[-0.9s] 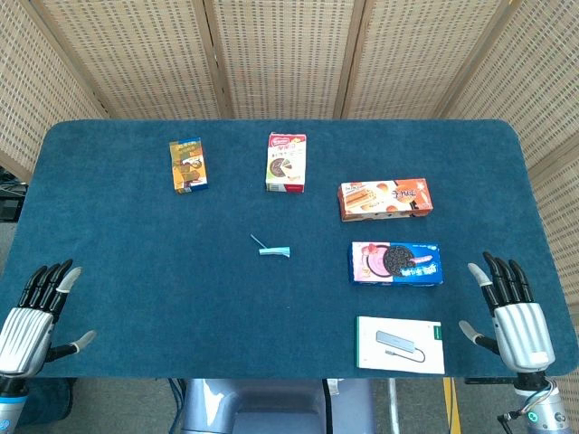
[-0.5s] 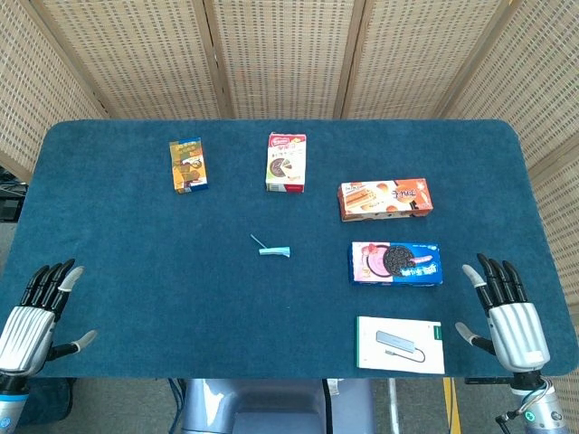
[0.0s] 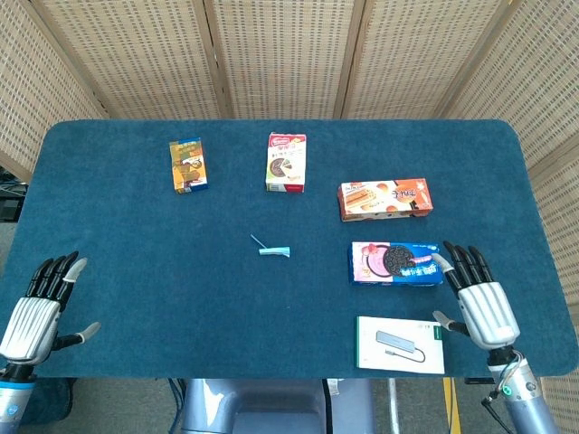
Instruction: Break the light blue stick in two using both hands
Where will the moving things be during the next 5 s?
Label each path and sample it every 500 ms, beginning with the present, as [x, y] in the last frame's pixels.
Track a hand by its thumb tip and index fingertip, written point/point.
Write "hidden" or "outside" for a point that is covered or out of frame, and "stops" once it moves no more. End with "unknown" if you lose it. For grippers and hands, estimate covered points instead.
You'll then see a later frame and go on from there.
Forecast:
light blue stick, thin strip: [259, 241] [259, 241] [259, 241] [259, 241] [259, 241] [259, 241] [258, 243] [255, 248] [254, 252] [256, 254] [255, 257]
left robot hand: [99, 325]/[86, 259] [102, 319]/[88, 255] [102, 310]/[88, 247] [97, 305]/[81, 243] [97, 305]/[79, 241] [97, 304]/[80, 241] [100, 302]/[85, 239] [113, 296]/[106, 233] [146, 283]/[153, 228] [204, 272]/[221, 246] [230, 259]/[240, 243]
right robot hand: [434, 313]/[433, 255] [372, 277]/[364, 235] [299, 267]/[292, 238] [271, 262]/[265, 242] [272, 260]/[267, 243] [275, 257]/[272, 244] [280, 256]/[278, 246] [280, 256]/[277, 247] [281, 257]/[277, 248] [283, 260]/[280, 251] [283, 262]/[280, 253]

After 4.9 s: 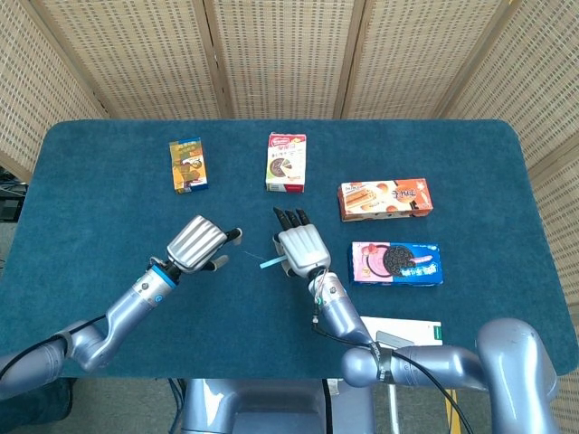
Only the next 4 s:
light blue stick, thick piece: [275, 260] [276, 262] [275, 263] [275, 263] [282, 259] [289, 258] [293, 259] stops
light blue stick, thin strip: [254, 256] [256, 259] [256, 259] [256, 260] [240, 256] [206, 254] [198, 258] stops
left robot hand: [227, 259]/[238, 242] [240, 259]/[247, 247] [249, 260]/[253, 252] [253, 261]/[255, 257] [236, 258]/[238, 252] [201, 255]/[205, 241] [163, 255]/[171, 212] [115, 268]/[111, 206] [94, 294]/[79, 230]
right robot hand: [283, 261]/[280, 252] [283, 263]/[279, 254] [282, 264]/[279, 255] [282, 264]/[279, 255] [290, 260]/[287, 251] [297, 260]/[291, 244] [300, 262]/[287, 220] [359, 255]/[348, 198] [426, 277]/[427, 218]

